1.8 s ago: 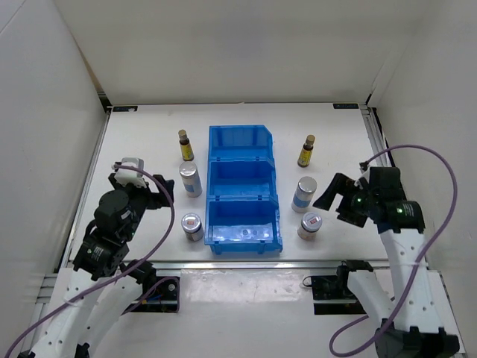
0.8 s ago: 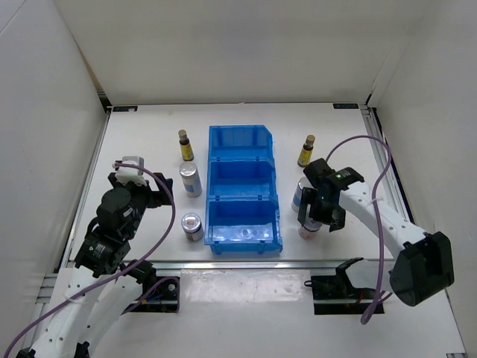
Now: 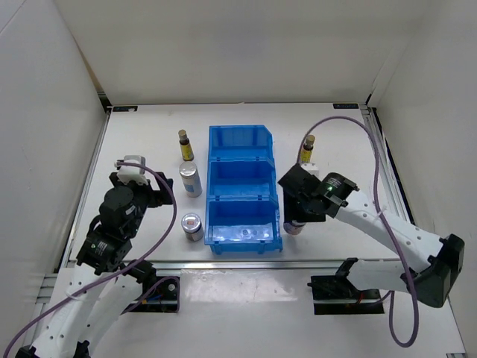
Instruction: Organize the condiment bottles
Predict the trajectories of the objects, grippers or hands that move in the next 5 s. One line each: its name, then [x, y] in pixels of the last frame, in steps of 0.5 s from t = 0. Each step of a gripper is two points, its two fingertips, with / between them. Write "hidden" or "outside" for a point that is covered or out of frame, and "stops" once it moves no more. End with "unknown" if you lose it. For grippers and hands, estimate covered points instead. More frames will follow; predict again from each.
short jar with silver lid: [295, 222] [266, 223] [262, 222] stops
robot's left gripper: [143, 178]/[171, 179] [145, 178]/[172, 179] [145, 178]/[173, 179] [146, 179]/[174, 180] [173, 192]/[197, 190] [180, 225]/[204, 218] [175, 228]/[199, 220] [182, 221]/[199, 216] [180, 221]/[203, 214] stops
robot's right gripper: [289, 218]/[309, 218] [253, 220]/[272, 217] [254, 219]/[272, 219] [253, 219]/[273, 219] [254, 217]/[283, 219] [267, 217]/[295, 222] stops

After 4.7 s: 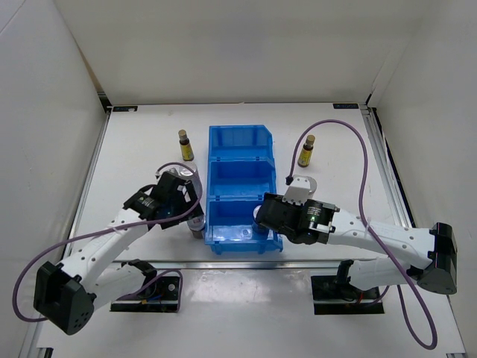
short jar with silver lid: [197, 225] [197, 225] [196, 226] [194, 227] [197, 227] [197, 227] [197, 227] [197, 227] [196, 228] [194, 229] [187, 222]
robot's left gripper: [178, 221]/[202, 213] [179, 222]/[202, 213] [180, 223]/[204, 214] [182, 221]/[201, 214] [185, 220]/[194, 216] [182, 210]/[189, 207] [175, 216]/[199, 208] [181, 223]/[204, 210] [184, 232]/[202, 216] [188, 236]/[203, 223] [181, 238]/[196, 224]

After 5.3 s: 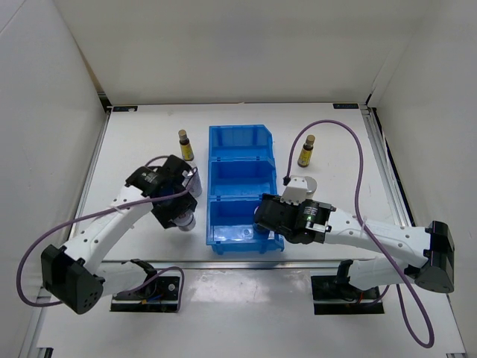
short jar with silver lid: [183, 219] [204, 202] [228, 216] [233, 223] [236, 220] stops
tall shaker with blue label: [303, 194] [303, 194] [303, 194] [303, 194] hidden hidden [303, 194] [305, 191] [297, 183] [275, 180] [265, 184]
robot's left gripper: [175, 224]/[192, 210] [194, 202]/[213, 192] [222, 213]/[242, 207] [222, 224]/[241, 219] [224, 220]/[248, 214] [217, 174]/[245, 172] [151, 193]/[181, 191] [145, 200]/[175, 198] [145, 201]/[174, 197] [145, 201]/[174, 197] [148, 198]/[178, 195]
robot's right gripper: [264, 218]/[292, 222] [272, 216]/[300, 223] [272, 216]/[299, 223] [272, 215]/[300, 223] [276, 204]/[305, 210] [296, 188]/[328, 188] [294, 189]/[322, 189] [295, 191]/[312, 191] [300, 168]/[319, 169] [263, 178]/[280, 176] [253, 181]/[279, 179]

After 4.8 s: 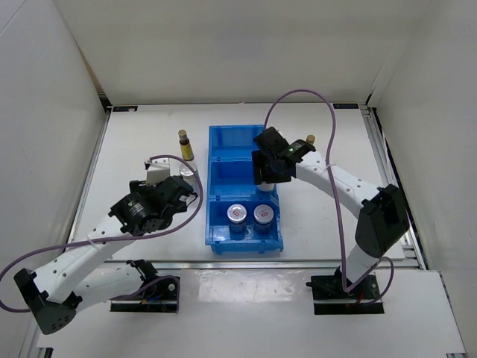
tall shaker with blue label: [191, 180] [191, 180] [191, 180] [194, 166] [203, 144] [226, 176] [230, 180] stops
robot's left gripper: [146, 201]/[175, 198] [170, 166]/[199, 165] [173, 164]/[199, 161] [181, 171]/[198, 169] [186, 132]/[206, 129] [218, 172]/[236, 173] [220, 170]/[244, 172] [168, 143]/[198, 142] [151, 183]/[179, 184] stops
robot's right gripper: [257, 182]/[277, 181] [260, 164]/[288, 164] [278, 177]/[305, 172] [279, 182]/[307, 177] [283, 188]/[310, 184] [286, 190]/[313, 186] [288, 183]/[318, 182] [299, 150]/[325, 153] [303, 144]/[323, 147] [304, 141]/[314, 143] [307, 141]/[314, 142]

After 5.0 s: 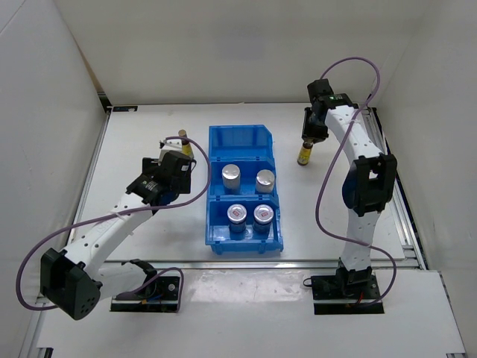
small bottle with yellow label: [306, 150] [288, 133] [270, 132] [259, 143] stops
robot's left gripper: [152, 181]/[179, 182] [153, 181]/[179, 182] [153, 181]/[180, 182] [153, 181]/[180, 182] [154, 181]/[181, 182] [152, 168]/[179, 165] [158, 120]/[183, 112] [170, 131]/[193, 127] [172, 132]/[192, 128] [176, 137]/[192, 134] [179, 137]/[188, 135]
robot's right gripper: [307, 141]/[314, 142] [291, 129]/[299, 129] [269, 129]/[277, 128] [257, 137]/[264, 136] [248, 143]/[272, 140] [269, 136]/[299, 135] [300, 194]/[331, 194] [316, 210]/[348, 210] [314, 209]/[345, 211] [313, 211]/[344, 215] [313, 212]/[344, 216]

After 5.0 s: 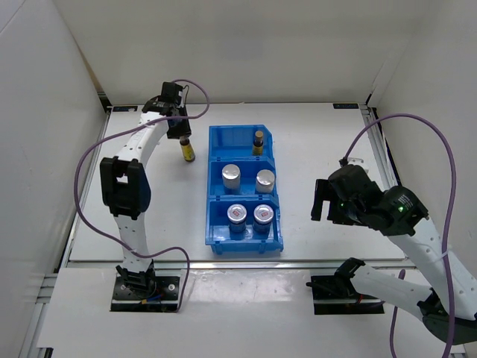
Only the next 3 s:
small bottle with yellow label: [186, 146] [206, 113] [218, 124] [228, 143] stops
robot's left gripper: [179, 137]/[187, 135] [189, 101]/[198, 99] [223, 122]/[232, 122] [224, 137]/[233, 137] [215, 129]/[239, 128] [167, 153]/[196, 155] [140, 179]/[170, 182]
robot's right gripper: [313, 212]/[344, 216] [312, 213]/[343, 216] [313, 213]/[344, 217] [314, 213]/[344, 218] [315, 211]/[346, 216] [323, 195]/[355, 197] [325, 197]/[358, 198]

